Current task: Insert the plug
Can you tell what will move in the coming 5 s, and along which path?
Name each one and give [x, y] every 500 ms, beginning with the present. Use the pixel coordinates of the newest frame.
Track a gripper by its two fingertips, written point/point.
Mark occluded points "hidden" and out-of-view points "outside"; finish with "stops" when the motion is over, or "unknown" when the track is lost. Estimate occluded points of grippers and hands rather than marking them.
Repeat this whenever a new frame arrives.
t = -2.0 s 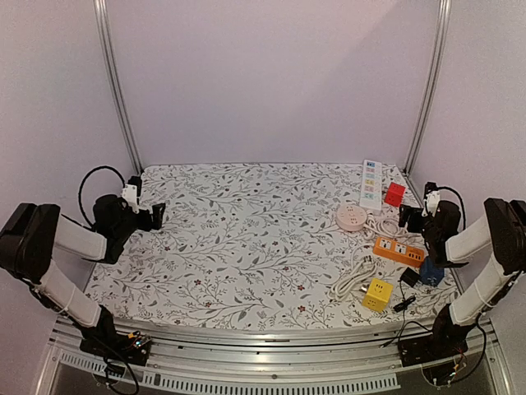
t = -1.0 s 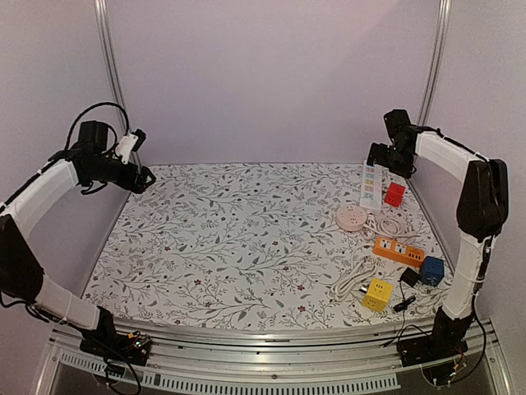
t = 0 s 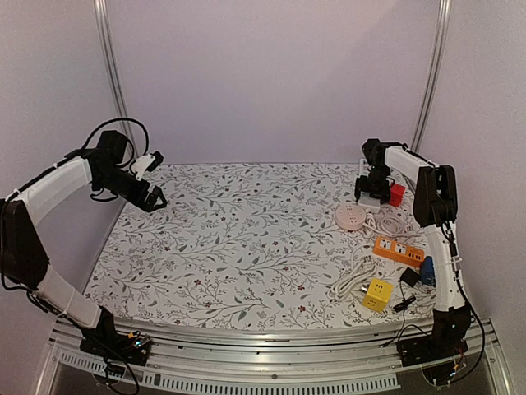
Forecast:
white power strip with colored sockets: [370, 184] [339, 142] [273, 98] [226, 194] [212, 235] [209, 246] [206, 257] [203, 259] [200, 251] [197, 222] [177, 202]
round pink socket with cord: [350, 216] [341, 204] [295, 173] [272, 249] [264, 254] [263, 252] [263, 250] [263, 249] [262, 242] [256, 217] [255, 209]
robot's left gripper: [146, 193]/[166, 205] [141, 188]/[162, 201] [126, 183]/[149, 195] [116, 186]/[139, 197] [133, 200]/[148, 215] [174, 237]/[174, 264] [192, 246]/[191, 275] [215, 251]/[210, 278] [212, 248]/[210, 270] [201, 210]/[209, 232] [196, 177]/[208, 198]
robot's right gripper: [357, 199]/[377, 203] [339, 170]/[361, 168] [286, 134]/[306, 117] [262, 209]/[270, 184] [244, 262]/[244, 236] [233, 271]/[236, 245] [275, 213]/[291, 197] [295, 239]/[312, 235] [305, 250]/[306, 250] [288, 263]/[288, 263] [280, 246]/[291, 240]

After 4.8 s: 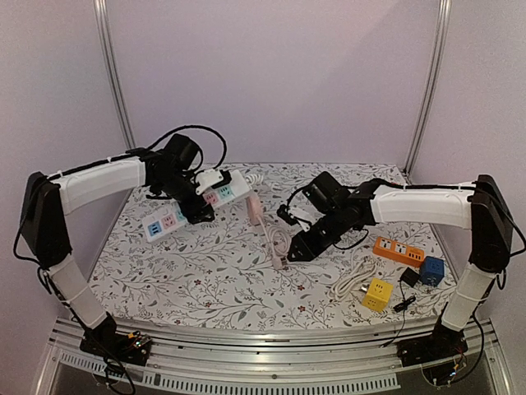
white power strip with colored sockets: [196, 207] [137, 193] [175, 251] [218, 260] [229, 266] stops
round pink socket with cord: [255, 209] [254, 208] [317, 182] [379, 180] [392, 181] stops
red cube plug: hidden hidden [394, 194] [397, 197] [398, 197] [398, 197] [394, 197] [383, 193] [333, 167] [273, 148] [225, 154]
robot's left gripper: [202, 197]/[212, 218] [141, 181]/[156, 201] [181, 253]/[181, 278] [238, 251]/[237, 273] [238, 234]/[236, 262] [176, 203]/[186, 229] [170, 206]/[180, 233] [170, 204]/[180, 231] [168, 189]/[179, 216] [171, 144]/[181, 162] [169, 155]/[175, 192]
robot's right gripper: [289, 258]/[295, 255] [263, 250]/[279, 240] [322, 213]/[325, 213] [339, 196]/[356, 197] [390, 171]/[416, 175] [393, 188]/[413, 196] [391, 198]/[409, 196] [388, 200]/[397, 196] [351, 180]/[358, 167] [264, 186]/[267, 157] [223, 157]/[229, 140]

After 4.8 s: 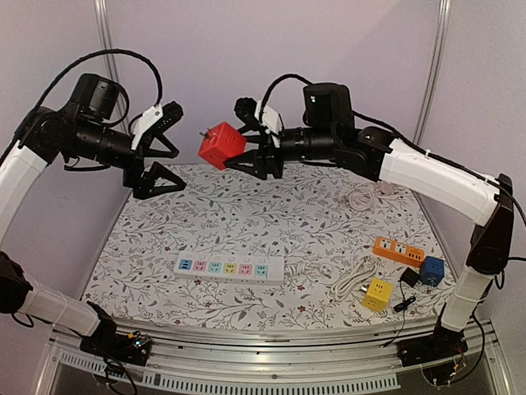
red cube plug: [222, 146] [232, 172] [238, 195] [241, 205] [240, 160] [238, 119] [237, 122] [236, 128] [229, 129] [210, 145] [217, 170]
robot's left gripper: [178, 154]/[185, 186] [160, 158]/[165, 200] [176, 208]/[158, 238] [224, 183]/[205, 216] [199, 131]/[207, 188] [213, 122]/[225, 183] [212, 92]/[231, 154] [218, 104]/[232, 153] [222, 111]/[233, 148] [193, 130]/[204, 150] [213, 175]/[223, 180]
robot's right gripper: [226, 163]/[232, 139] [232, 182]/[245, 174] [235, 197]/[249, 193] [236, 215]/[249, 210] [246, 152]/[253, 150] [242, 130]/[242, 126] [245, 134]/[244, 127] [243, 138]/[242, 131] [244, 139]/[243, 132] [285, 199]/[294, 147] [238, 216]/[233, 168]

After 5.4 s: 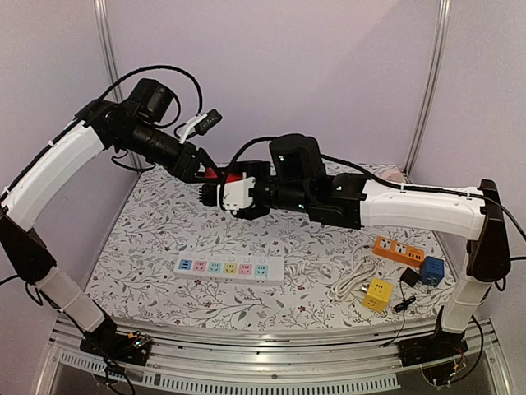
white power strip with colored sockets: [229, 268] [229, 268] [229, 268] [230, 267] [245, 281] [251, 291] stops
red cube plug: [224, 177] [235, 183] [285, 188] [294, 206] [299, 223] [291, 257] [286, 275] stops
robot's left gripper: [213, 174]/[222, 179] [203, 164]/[215, 183] [185, 247]/[178, 275] [193, 256]/[189, 277] [207, 282]/[206, 304] [200, 260]/[204, 286] [192, 247]/[203, 271] [193, 241]/[204, 266] stops
robot's right gripper: [220, 198]/[221, 171] [234, 195]/[242, 171] [275, 192]/[294, 186] [285, 205]/[304, 200] [291, 214]/[312, 211] [277, 257]/[300, 254] [272, 276]/[294, 274] [275, 274]/[298, 271] [272, 276]/[294, 274] [271, 271]/[294, 267] [275, 279]/[298, 273]

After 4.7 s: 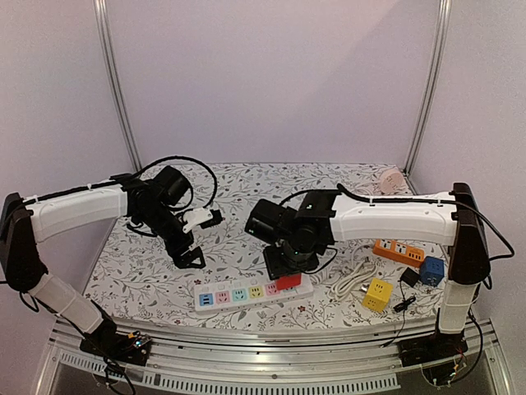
white power strip with colored sockets: [254, 293] [253, 294] [253, 281] [253, 262] [253, 245] stops
red cube plug: [288, 275] [288, 280] [286, 267] [284, 246] [283, 228] stops
yellow cube plug: [377, 295] [377, 295] [377, 295] [377, 295] [377, 295] [377, 295] [377, 295] [377, 295] [377, 295] [371, 290] [332, 237]
robot's left gripper: [192, 241]/[204, 266] [192, 242]/[204, 267] [192, 241]/[203, 267] [189, 239]/[201, 264] [178, 233]/[192, 256] [177, 233]/[191, 256] [176, 233]/[190, 257] [175, 232]/[189, 256] [175, 232]/[188, 256] [174, 231]/[188, 255] [155, 193]/[167, 224]
robot's right gripper: [272, 272]/[295, 267] [274, 280]/[296, 274] [275, 284]/[297, 279] [273, 278]/[295, 273] [275, 228]/[293, 222] [276, 233]/[303, 219] [318, 229]/[339, 203] [375, 294]/[383, 263] [377, 306]/[385, 276] [370, 299]/[375, 283] [331, 248]/[329, 226]

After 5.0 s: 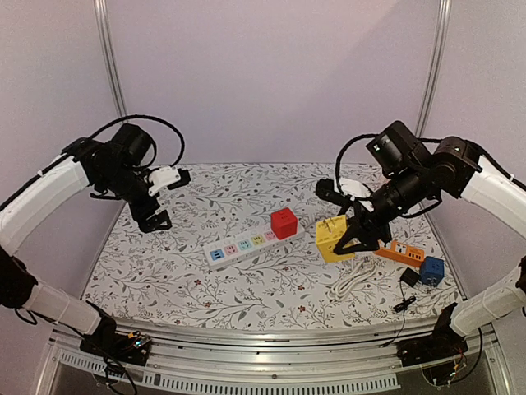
yellow cube plug: [334, 239] [294, 207] [275, 189] [274, 184] [273, 183] [271, 177] [264, 156] [248, 137] [242, 134] [247, 133] [255, 147]
robot's left gripper: [158, 198]/[170, 228] [176, 162]/[175, 213] [242, 155]/[239, 206] [256, 152]/[251, 198] [263, 166]/[258, 194] [259, 163]/[256, 193] [250, 147]/[256, 181] [213, 117]/[231, 130] [227, 138]/[240, 143] [230, 136]/[242, 138] [181, 104]/[206, 132]
robot's right gripper: [334, 250]/[334, 228] [284, 223]/[279, 196] [272, 193]/[272, 174] [273, 192]/[273, 175] [273, 193]/[272, 175] [268, 189]/[270, 173] [268, 188]/[271, 160] [271, 178]/[291, 136] [234, 160]/[265, 130] [235, 142]/[256, 127] [252, 145]/[271, 136]

